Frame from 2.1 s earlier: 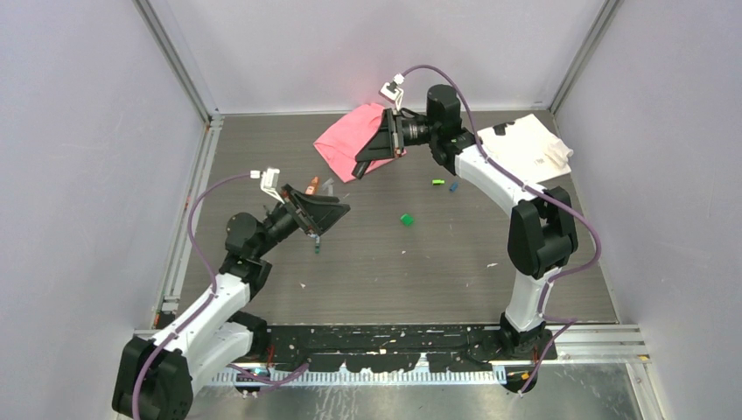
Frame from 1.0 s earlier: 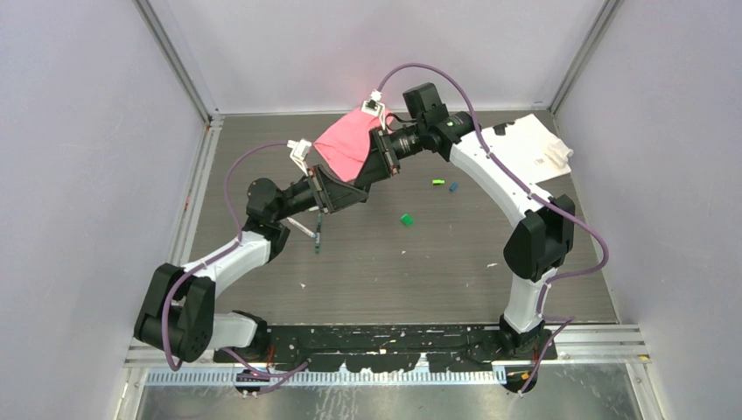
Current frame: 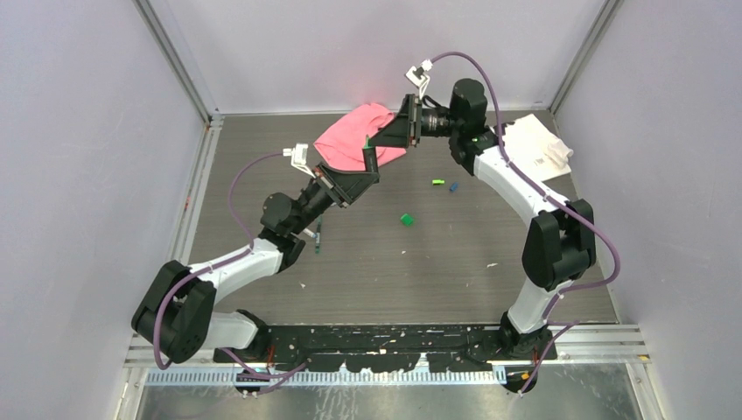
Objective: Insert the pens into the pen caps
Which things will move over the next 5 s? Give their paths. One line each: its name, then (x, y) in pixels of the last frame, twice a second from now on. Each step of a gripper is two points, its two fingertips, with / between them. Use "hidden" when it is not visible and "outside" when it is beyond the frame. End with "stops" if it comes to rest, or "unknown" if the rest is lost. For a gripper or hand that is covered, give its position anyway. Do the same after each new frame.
black highlighter with green tip: (370, 159) (369, 150) (368, 140) (386, 153) (382, 170) (381, 166) (380, 159) (363, 149) (337, 136) (340, 136) (359, 143)
robot's left gripper: (377, 172)/(377, 172) (375, 159)/(376, 159) (376, 152)/(377, 152) (344, 159)/(350, 165) (361, 148)/(366, 154) (376, 155)/(377, 157) (377, 151)/(378, 152) (333, 129)/(334, 131) (320, 121)/(322, 123) (332, 126)/(335, 127) (353, 132)/(354, 133)
robot's right gripper: (367, 143)/(370, 141) (362, 141)/(358, 140) (359, 143)/(358, 143) (376, 155)/(374, 154) (373, 174)/(370, 172) (371, 173)/(368, 171) (377, 175)/(366, 169) (399, 88)/(386, 84) (391, 49)/(402, 46) (406, 150)/(422, 141) (378, 170)/(380, 161)

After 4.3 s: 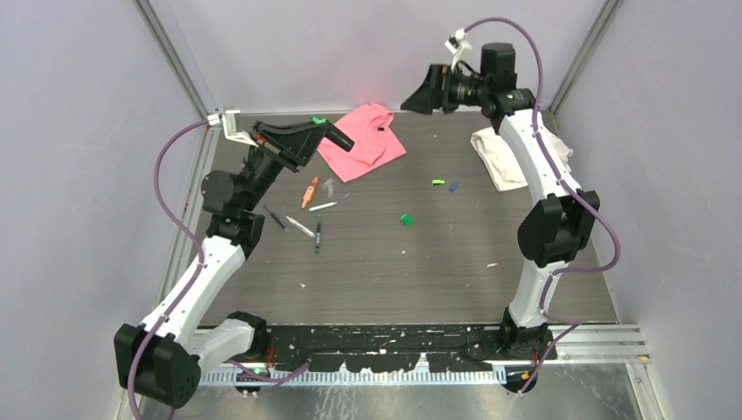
black highlighter with green tip: (333, 133) (351, 140) (367, 146) (365, 143) (364, 140) (367, 140) (373, 140) (421, 149) (461, 183) (471, 207) (471, 212)
robot's left gripper: (323, 120)/(325, 122) (342, 131)/(345, 132) (359, 134)/(360, 136) (358, 130)/(359, 132) (357, 129)/(358, 131) (362, 130)/(362, 132) (362, 130)/(363, 132) (329, 160)/(337, 161) (371, 221)/(386, 210) (385, 228)/(404, 216) (389, 229)/(407, 216)
robot's right gripper: (400, 108)/(418, 105) (400, 165)/(408, 153) (368, 154)/(367, 150) (364, 152)/(360, 150) (362, 154)/(361, 153) (360, 157)/(358, 156) (360, 156)/(359, 155) (409, 154)/(409, 154) (447, 200)/(450, 199) (462, 220)/(465, 220) (462, 221)/(465, 220)

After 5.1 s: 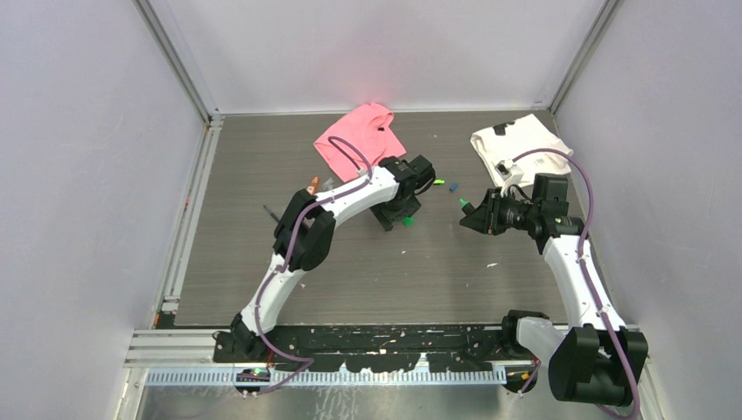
black highlighter with green tip: (471, 212) (469, 211) (468, 211) (468, 211) (458, 223) (432, 231) (422, 217) (422, 222) stops
robot's left gripper: (390, 229)/(408, 216) (396, 226)/(412, 214) (398, 228)/(409, 220) (398, 229)/(405, 223) (396, 229)/(402, 224) (394, 214)/(400, 208) (397, 208)/(402, 202) stops
robot's right gripper: (462, 221)/(465, 220) (460, 221)/(464, 220) (460, 222)/(463, 221) (460, 222)/(463, 221) (455, 227)/(458, 225) (427, 245)/(430, 242) (414, 226)/(418, 224) (413, 231)/(417, 230) stops

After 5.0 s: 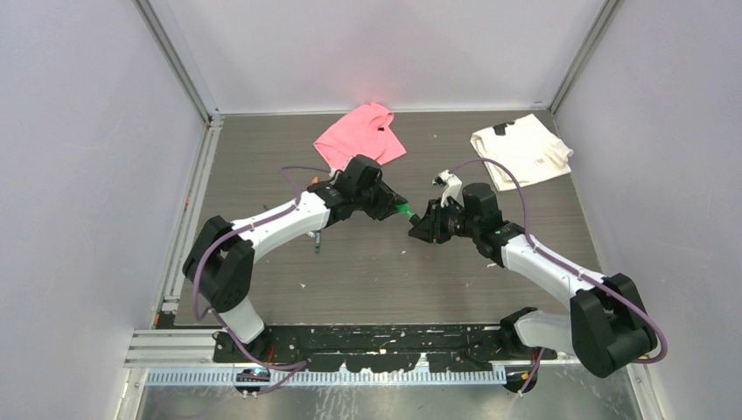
black highlighter with green tip: (419, 223) (416, 217) (414, 190) (408, 130) (400, 123) (397, 139) (393, 151) (391, 160) (389, 169) (388, 175) (391, 178)
green highlighter cap: (402, 208) (405, 205) (405, 176) (400, 111) (399, 104) hidden hidden hidden hidden hidden (388, 164)
robot's left gripper: (399, 208)/(405, 202) (403, 206)/(408, 199) (403, 174)/(409, 169) (394, 101)/(401, 97) (395, 96)/(404, 92) (404, 109)/(413, 106) (394, 119)/(404, 117) (389, 129)/(400, 128) (385, 134)/(395, 133) (382, 142)/(393, 143) (383, 147)/(393, 147)
robot's right gripper: (410, 232)/(413, 231) (406, 224)/(409, 223) (401, 194)/(405, 192) (387, 124)/(390, 120) (382, 124)/(385, 119) (377, 137)/(380, 132) (375, 147)/(377, 143) (376, 160)/(378, 156) (376, 168)/(378, 164) (378, 180)/(380, 176) (382, 185)/(384, 182)

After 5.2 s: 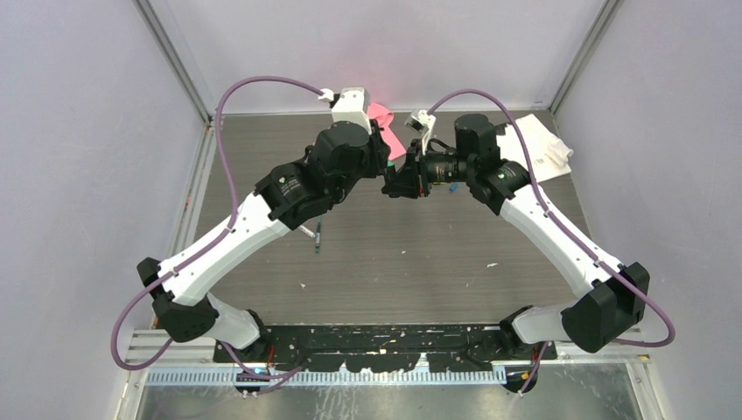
black highlighter with green tip: (392, 179) (393, 170) (395, 173) (404, 183) (411, 191) (413, 182) (417, 160) (423, 141) (423, 135) stops
green highlighter cap: (388, 164) (371, 174) hidden hidden (345, 241) stops
robot's left gripper: (376, 148)/(386, 148) (358, 168)/(368, 167) (334, 181)/(342, 177) (343, 236)/(350, 233) (340, 241)/(350, 238) (335, 227)/(355, 221) (373, 188)/(386, 175) (386, 154)/(389, 145) (408, 136)/(409, 129) (415, 135)/(415, 131) (412, 129)/(412, 127)
robot's right gripper: (384, 187)/(386, 184) (389, 172)/(391, 168) (394, 181)/(396, 177) (405, 199)/(408, 196) (410, 198)/(413, 195) (414, 194)/(417, 192) (416, 169)/(418, 168) (421, 142)/(423, 142) stops

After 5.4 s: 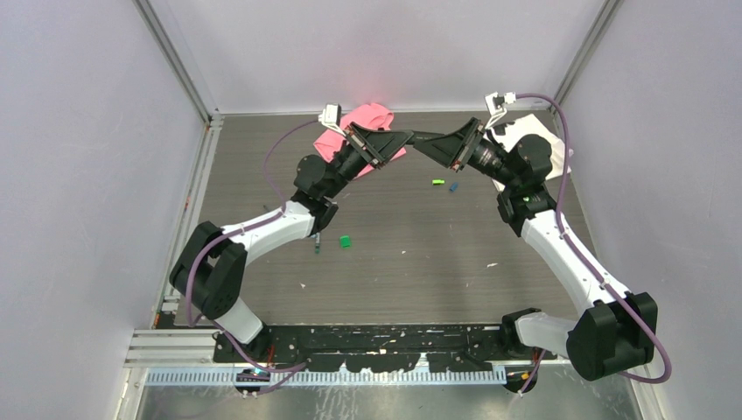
black highlighter with green tip: (419, 136) (408, 163) (407, 172) (407, 178) (406, 180) (404, 181) (403, 181) (403, 183) (405, 192) (410, 211) (413, 224)
robot's left gripper: (410, 131)/(410, 130) (402, 148)/(401, 150) (409, 173)/(409, 175) (408, 170)/(408, 172) (407, 171)/(408, 172) (404, 171)/(404, 173) (401, 169)/(401, 171) (399, 168)/(399, 170) (370, 153)/(375, 157) (336, 168)/(351, 171) (323, 237)/(344, 226)
robot's right gripper: (415, 143)/(418, 143) (410, 204)/(414, 184) (397, 216)/(397, 199) (390, 202)/(391, 197) (389, 201)/(390, 196) (388, 199)/(389, 196) (388, 198)/(388, 194) (387, 197)/(388, 195) (389, 204)/(389, 202) (396, 219)/(396, 216) (406, 243)/(407, 240)

